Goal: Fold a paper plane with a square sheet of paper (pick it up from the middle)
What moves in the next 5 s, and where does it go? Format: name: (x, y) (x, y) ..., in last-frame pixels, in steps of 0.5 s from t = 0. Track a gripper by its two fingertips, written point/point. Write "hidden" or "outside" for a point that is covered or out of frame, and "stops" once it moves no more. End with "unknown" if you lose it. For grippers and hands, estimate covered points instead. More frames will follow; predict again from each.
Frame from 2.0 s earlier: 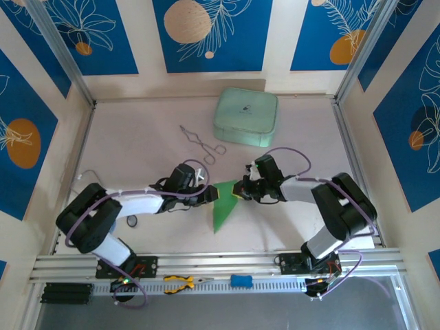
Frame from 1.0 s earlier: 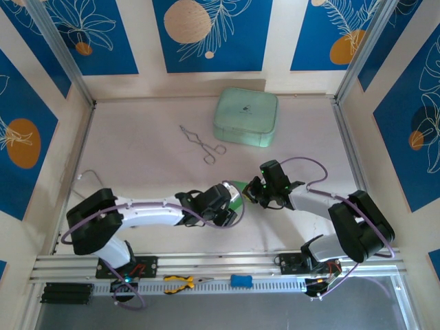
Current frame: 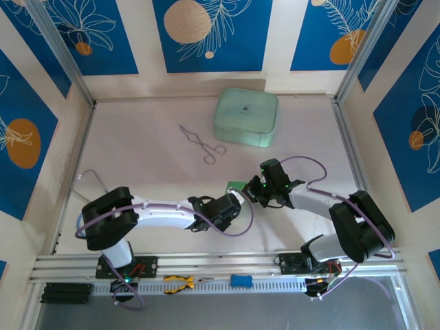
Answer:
robot's right gripper: (243, 193)/(244, 193) (244, 193)/(244, 193) (244, 192)/(246, 195) (248, 183)/(255, 190) (249, 195)/(255, 200) (244, 202)/(245, 203) (236, 201)/(236, 201) (233, 200)/(234, 200) stops

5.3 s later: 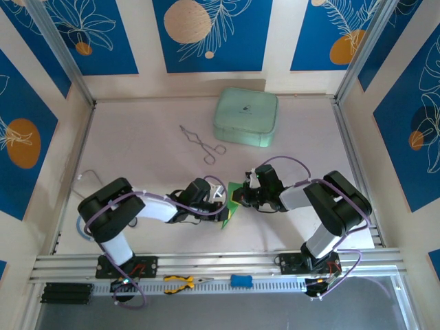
robot's left gripper: (228, 215)/(230, 215) (228, 216)/(229, 216) (227, 219)/(228, 219) (225, 221)/(226, 221) (223, 223)/(224, 223) (222, 224)/(223, 224) (221, 225)/(222, 225) (218, 226)/(220, 226) (220, 217)/(220, 217) (236, 215)/(236, 215) (233, 218)/(233, 218)

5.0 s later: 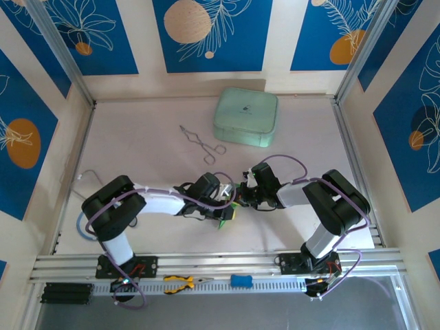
robot's left gripper: (233, 217)/(234, 217) (228, 221)/(229, 221) (220, 226)/(220, 226) (216, 221)/(216, 221) (228, 222)/(228, 222) (219, 230)/(219, 230) (220, 221)/(220, 221) (232, 214)/(233, 214) (229, 213)/(229, 213) stops

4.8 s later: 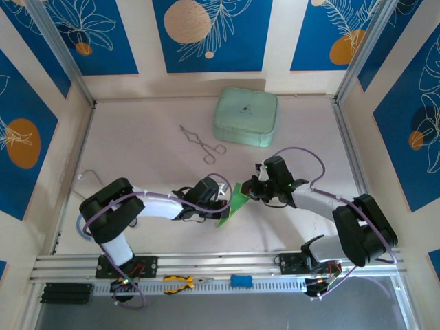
robot's left gripper: (228, 214)/(229, 214) (229, 214)/(229, 214) (232, 213)/(232, 213) (233, 214)/(233, 214) (233, 213)/(233, 214) (233, 214)/(233, 214) (232, 214)/(233, 214) (232, 214)/(233, 214) (232, 214)/(232, 214) (229, 211)/(229, 211) (244, 211)/(244, 211)
robot's right gripper: (241, 191)/(241, 191) (237, 202)/(238, 202) (247, 196)/(247, 197) (256, 192)/(256, 192) (260, 188)/(261, 189) (269, 183)/(269, 183) (248, 190)/(248, 191) stops

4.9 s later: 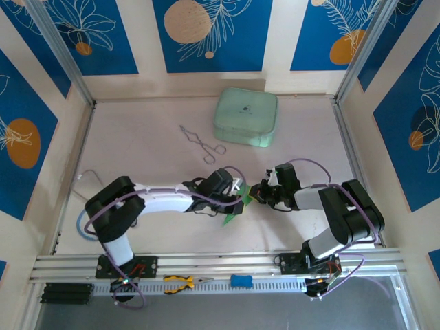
green folded paper: (241, 199) (241, 199) (241, 199) (241, 199) (241, 199) (241, 199) (238, 202) (228, 208) stops
robot's left gripper: (242, 210)/(243, 210) (248, 209)/(249, 209) (242, 214)/(243, 214) (228, 222)/(228, 222) (245, 206)/(246, 206) (250, 208)/(251, 208) (238, 216)/(238, 216) (227, 223)/(227, 223) stops
robot's right gripper: (249, 193)/(250, 194) (249, 193)/(250, 194) (249, 193)/(250, 194) (250, 194)/(250, 194) (250, 194)/(251, 194) (251, 194)/(251, 194) (251, 194)/(251, 194) (251, 194)/(251, 194) (246, 195)/(246, 195) (232, 204)/(233, 205) (233, 205)/(233, 205)

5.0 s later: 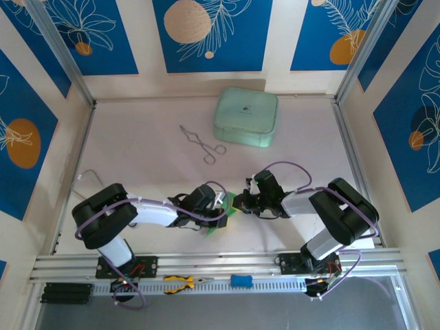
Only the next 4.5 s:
green folded paper: (228, 208) (229, 205) (229, 203) (229, 202) (229, 202) (230, 201) (230, 201) (228, 202) (216, 197) (203, 198)
robot's left gripper: (227, 223)/(227, 223) (216, 230)/(216, 230) (207, 226)/(210, 226) (214, 209)/(218, 208) (215, 211)/(219, 210) (216, 212)/(221, 211) (221, 211)/(225, 210) (224, 212)/(225, 211) (218, 204)/(218, 204) (197, 206)/(197, 206)
robot's right gripper: (233, 205)/(233, 205) (236, 203)/(236, 203) (232, 195)/(232, 195) (236, 203)/(239, 204) (233, 207)/(237, 209) (231, 209)/(235, 211) (231, 210)/(234, 212) (231, 210)/(234, 212) (234, 207)/(238, 209) (236, 207)/(240, 210)

